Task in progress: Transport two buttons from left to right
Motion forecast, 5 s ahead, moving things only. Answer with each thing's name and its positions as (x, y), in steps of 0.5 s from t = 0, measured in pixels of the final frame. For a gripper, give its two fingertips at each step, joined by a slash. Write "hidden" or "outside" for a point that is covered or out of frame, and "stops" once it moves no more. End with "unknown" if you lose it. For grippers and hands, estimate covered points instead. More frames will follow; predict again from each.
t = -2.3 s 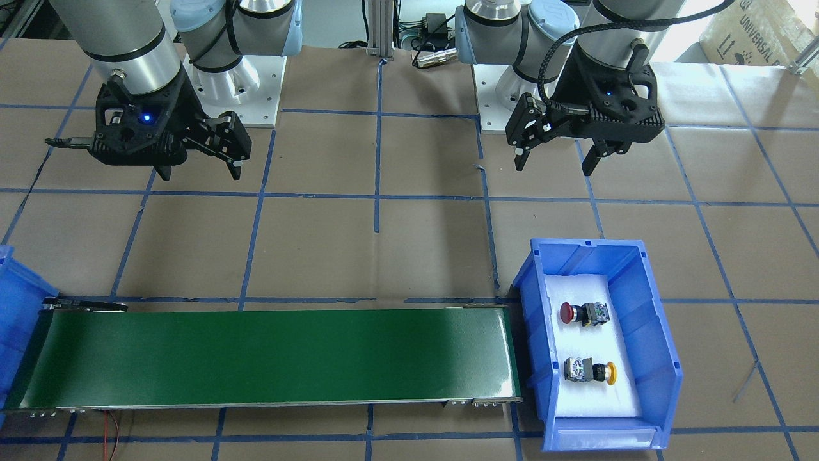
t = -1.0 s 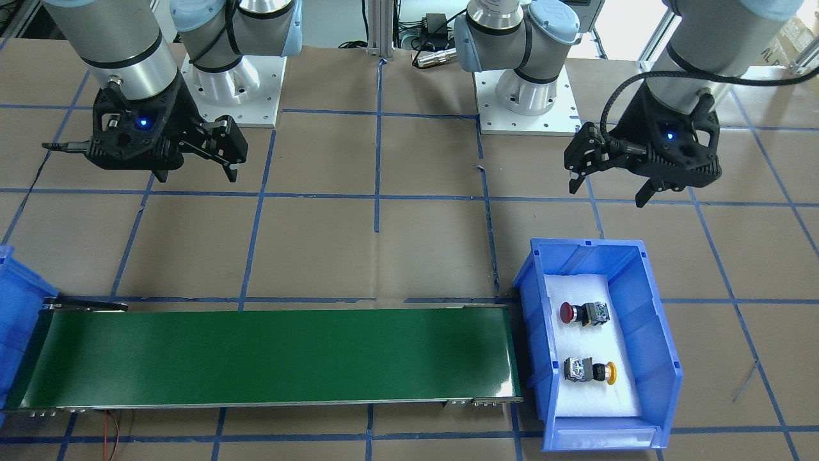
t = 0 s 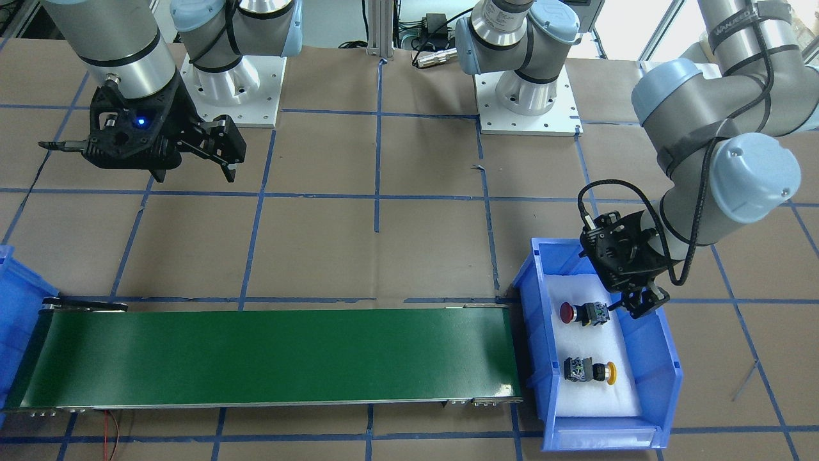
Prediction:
red push button: (585, 314) (585, 314) (585, 314) (585, 314) (585, 314) (591, 312) (595, 310) (577, 316) (559, 322) (530, 329) (489, 335)
robot's left gripper: (611, 305)/(584, 257) (601, 338)/(583, 290) (596, 336)/(580, 289) (592, 334)/(578, 293) (591, 334)/(579, 299) (591, 329)/(585, 310) (603, 321)/(594, 301) (625, 310)/(610, 290) (581, 309)/(560, 295) (524, 340)/(500, 335) (461, 339)/(438, 341)

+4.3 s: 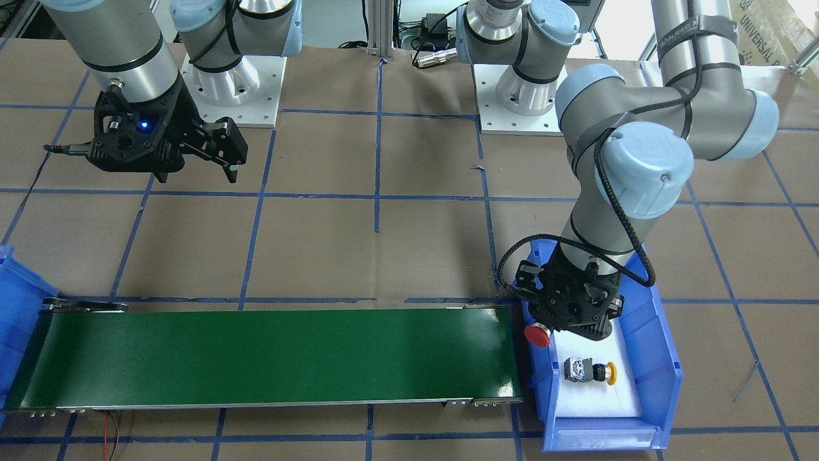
red push button: (550, 325) (510, 332) (469, 338) (428, 345) (421, 346) (415, 345) (408, 345) (401, 345) (393, 344) (385, 345) (377, 345)
robot's left gripper: (557, 325)/(534, 316) (488, 345)/(465, 344) (443, 334)/(421, 337) (434, 335)/(413, 338) (449, 331)/(409, 336) (503, 314)/(447, 310) (624, 332)/(568, 307) (649, 381)/(611, 333) (615, 401)/(596, 349) (600, 400)/(587, 353) (591, 387)/(584, 362)

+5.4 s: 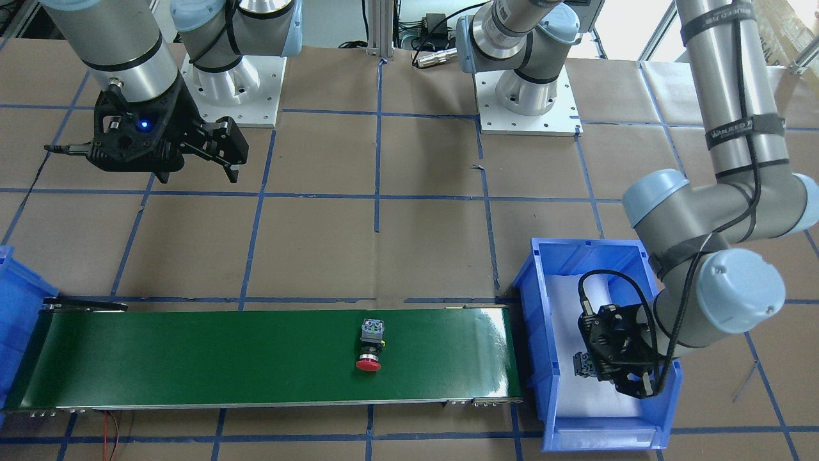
red push button: (371, 346) (363, 346) (355, 346) (347, 346) (338, 346) (330, 346) (322, 346) (315, 346) (307, 347) (298, 347) (288, 347)
yellow push button: (599, 366) (564, 356) (528, 345) (497, 337) (482, 340) (468, 342) (454, 344) (447, 344) (440, 344) (432, 344) (422, 344)
robot's left gripper: (601, 374)/(592, 352) (616, 333)/(597, 314) (556, 319)/(532, 310) (505, 334)/(482, 333) (480, 340)/(459, 343) (486, 343)/(451, 349) (508, 290)/(451, 297) (538, 174)/(475, 178) (550, 150)/(488, 152) (557, 149)/(494, 151) (559, 148)/(496, 150)

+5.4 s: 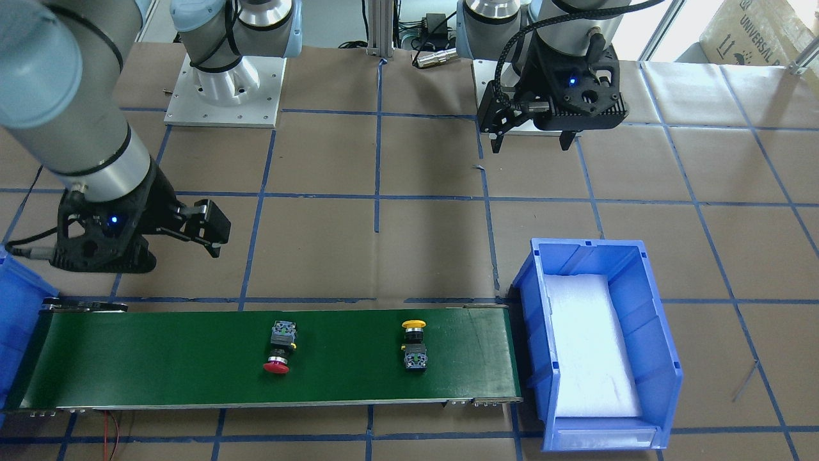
red push button: (280, 347) (273, 347) (265, 347) (256, 348) (247, 348) (238, 349) (230, 350) (208, 351) (127, 354) (47, 356) hidden
yellow push button: (415, 344) (407, 345) (399, 346) (390, 346) (381, 346) (373, 346) (365, 346) (357, 346) (348, 346) (338, 347) (330, 347)
robot's right gripper: (217, 244)/(150, 243) (228, 302)/(165, 301) (240, 338)/(181, 338) (247, 346)/(190, 344) (249, 344)/(193, 343) (267, 337)/(211, 336) (264, 331)/(212, 330) (250, 335)/(212, 334) (212, 340)/(186, 340) (94, 338)/(65, 340) outside

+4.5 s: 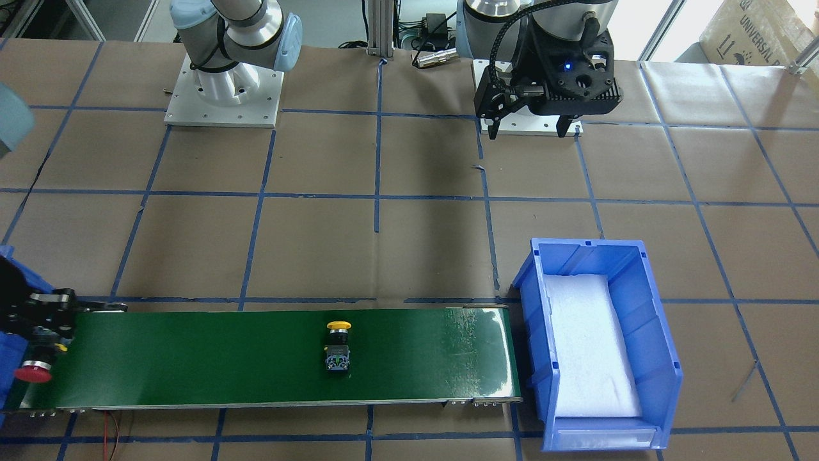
yellow push button: (338, 347) (330, 347) (321, 347) (313, 347) (305, 347) (296, 347) (289, 348) (282, 348) (274, 348) (265, 348) (258, 348)
robot's left gripper: (555, 133)/(493, 135) (554, 133)/(493, 135) (555, 133)/(493, 135) (556, 134)/(494, 136) (555, 134)/(494, 135) (558, 138)/(495, 140) (553, 154)/(490, 155) stops
robot's right gripper: (84, 337)/(55, 340) outside outside outside outside outside (75, 334)/(11, 353) (186, 337)/(124, 352) (238, 354)/(178, 366) (256, 358)/(198, 368) (259, 362)/(202, 370)

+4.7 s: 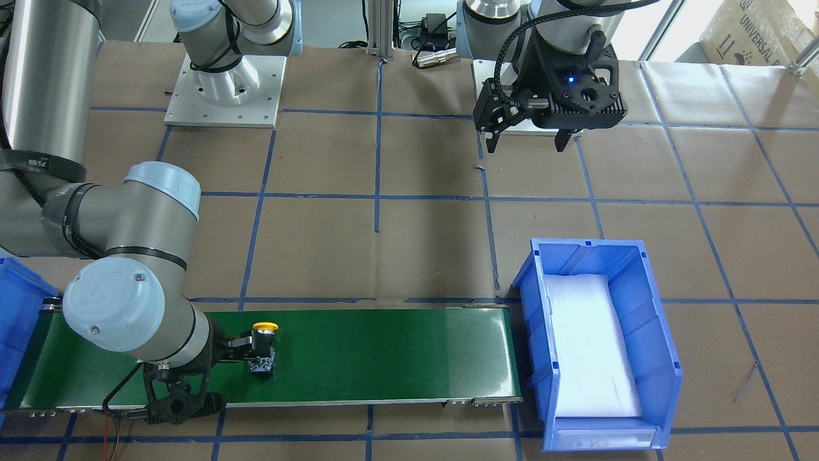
yellow push button: (262, 348) (255, 348) (248, 348) (214, 338) (180, 328) (147, 317) hidden hidden hidden hidden hidden
robot's right gripper: (257, 358)/(200, 368) (259, 363)/(203, 371) (263, 363)/(207, 370) (261, 364)/(212, 369) (242, 360)/(218, 363) (181, 340)/(152, 343) (36, 312)/(2, 316) outside outside outside outside

